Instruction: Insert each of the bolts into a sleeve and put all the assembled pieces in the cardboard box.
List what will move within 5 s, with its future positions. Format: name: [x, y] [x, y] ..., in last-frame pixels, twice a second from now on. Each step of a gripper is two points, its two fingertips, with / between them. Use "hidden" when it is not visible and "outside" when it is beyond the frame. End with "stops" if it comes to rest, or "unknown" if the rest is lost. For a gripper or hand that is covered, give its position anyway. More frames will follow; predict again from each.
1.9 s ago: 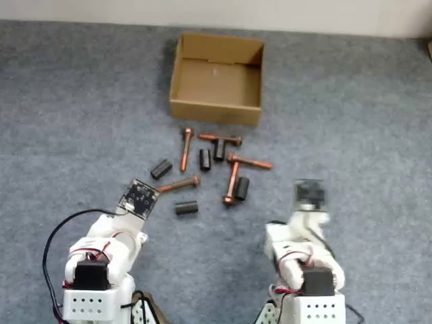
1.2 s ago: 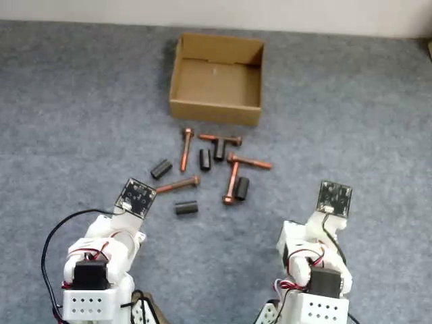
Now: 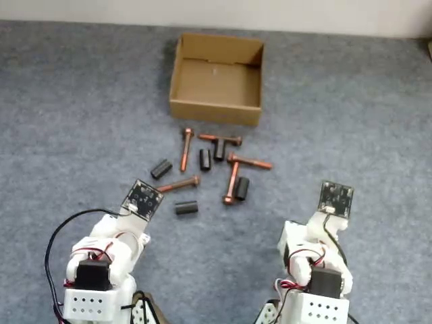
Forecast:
black sleeve: [242, 188] [242, 188] [242, 188] [242, 188] [242, 188] [244, 190] hidden hidden [282, 175] [291, 171] [292, 170]
left gripper: [132, 229]/[140, 234] [112, 223]/[120, 226] [112, 223]/[120, 226] [112, 223]/[120, 226] [112, 223]/[120, 226] [112, 223]/[120, 226] [112, 223]/[120, 226] [118, 200]/[126, 204] [136, 179]/[144, 184] [167, 173]/[178, 184] [178, 176]/[186, 190]
right gripper: [289, 227]/[296, 227] [300, 209]/[308, 206] [284, 201]/[294, 198] [258, 194]/[273, 192] [232, 188]/[251, 185] [237, 190]/[250, 190] [240, 178]/[253, 177] [255, 176]/[269, 175] [273, 172]/[288, 173] [281, 168]/[297, 170] [281, 167]/[298, 169]

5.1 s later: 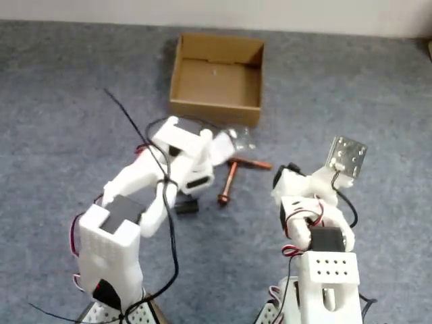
black sleeve: [292, 170] [266, 169] [240, 169] [178, 215] hidden [177, 195] [181, 191] [181, 190] [180, 190] [181, 190] [200, 178]
copper bolt: hidden hidden hidden [134, 138] [181, 170] [184, 175] [187, 174] [188, 175] [182, 182] [180, 186] [200, 171]
left gripper: [180, 178]/[187, 192] [160, 164]/[169, 173] [140, 151]/[151, 155] [127, 131]/[144, 130] [175, 159]/[194, 169] [178, 162]/[198, 172] [181, 161]/[201, 171] [182, 159]/[203, 169] [177, 161]/[200, 173] [161, 159]/[195, 176] [132, 158]/[179, 175]
right gripper: [281, 167]/[298, 169] [255, 167]/[272, 167] [229, 167]/[247, 164] [169, 219]/[184, 204] [170, 216]/[186, 201] [171, 199]/[189, 185] [172, 194]/[191, 181] [172, 194]/[191, 181] [172, 194]/[190, 181] [171, 194]/[189, 182] [190, 180]/[209, 168]

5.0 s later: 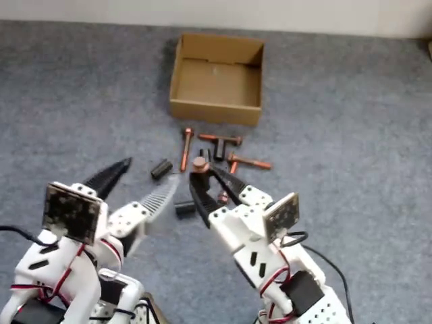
black sleeve: [200, 178] [229, 163] [215, 92] [197, 68] [191, 92] [184, 92] [180, 91] stops
copper bolt: [200, 171] [229, 157] [213, 89] [198, 60] hidden [185, 81] [181, 81] stops
left gripper: [132, 158]/[179, 175] [96, 178]/[108, 179] [105, 187]/[115, 186] [105, 187]/[115, 186] [105, 187]/[115, 186] [105, 187]/[115, 186] [99, 187]/[109, 186] [85, 188]/[96, 186] [79, 188]/[89, 186] stops
right gripper: [190, 180]/[209, 168] [219, 161]/[238, 155] [206, 94]/[224, 90] [190, 60]/[206, 57] [187, 56]/[207, 55] [195, 86]/[217, 82] [200, 134]/[219, 126] [186, 188]/[201, 174] [179, 219]/[190, 203] [175, 216]/[185, 200] [177, 213]/[187, 198]

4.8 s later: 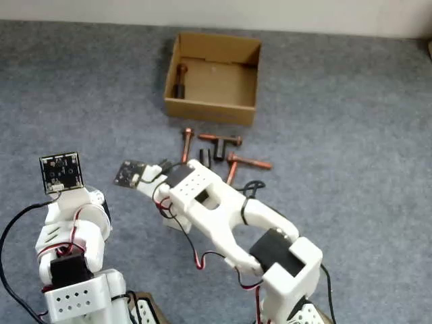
left gripper: [79, 188]/[89, 186] [79, 188]/[89, 186] [79, 188]/[89, 186] [80, 188]/[90, 186] [80, 188]/[90, 186] [80, 188]/[90, 186] [80, 188]/[90, 186] [76, 182]/[86, 179] [110, 153]/[121, 154] [147, 140]/[163, 143] [173, 136]/[190, 141]
right gripper: [175, 217]/[186, 200] [179, 208]/[189, 194] [187, 211]/[197, 197] [195, 214]/[205, 200] [198, 217]/[207, 203] [196, 218]/[203, 206] [205, 212]/[213, 201] [227, 188]/[240, 182] [255, 171]/[271, 169] [259, 168]/[276, 167] [261, 167]/[277, 167]

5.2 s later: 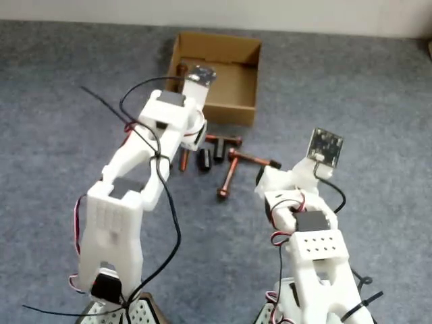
black sleeve: [273, 167] [273, 167] [265, 173] [257, 178] [244, 185] [214, 200] [189, 211] [187, 208] [185, 205] [187, 198] [189, 193]
copper bolt: [186, 149] [187, 148] [174, 141] [160, 134] [150, 131] [151, 145] [155, 157] [169, 161] [180, 164] [179, 164] [182, 169]
left gripper: [180, 137]/[196, 142] [187, 138]/[195, 142] [170, 135]/[182, 139] [153, 131]/[169, 135] [140, 131]/[158, 134] [143, 144]/[161, 147] [147, 155]/[165, 157] [161, 158]/[179, 160] [172, 160]/[190, 162] [171, 160]/[189, 162] [173, 165]/[194, 167]
right gripper: [261, 167]/[277, 167] [261, 167]/[277, 167] [254, 172]/[270, 171] [246, 178]/[263, 176] [234, 185]/[251, 182] [204, 202]/[220, 193] [180, 214]/[194, 202] [178, 212]/[193, 198] [177, 208]/[192, 194] [177, 201]/[192, 186] [180, 196]/[196, 182]

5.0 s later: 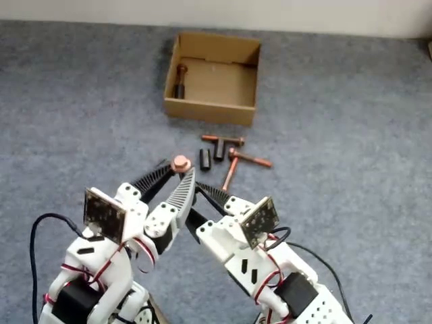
black sleeve: [189, 193] [189, 193] [193, 190] [206, 177] [221, 160] [227, 106] [227, 64] [246, 63] [256, 76] [255, 75] [295, 104]
copper bolt: [182, 169] [187, 189] [191, 187] [208, 173] [222, 156] [227, 103] [227, 61] [246, 59] [256, 72] [255, 72] [293, 106]
left gripper: [173, 165]/[194, 167] [168, 162]/[198, 173] [159, 167]/[194, 177] [149, 163]/[159, 164] [141, 163]/[147, 164] stops
right gripper: [180, 196]/[196, 182] [180, 196]/[196, 183] [185, 193]/[200, 180] [196, 177]/[213, 168] [210, 161]/[228, 153] [217, 109]/[235, 104] [217, 67]/[235, 63] [236, 64]/[254, 61] [247, 78]/[264, 77] [246, 78]/[263, 76] [247, 83]/[269, 79]

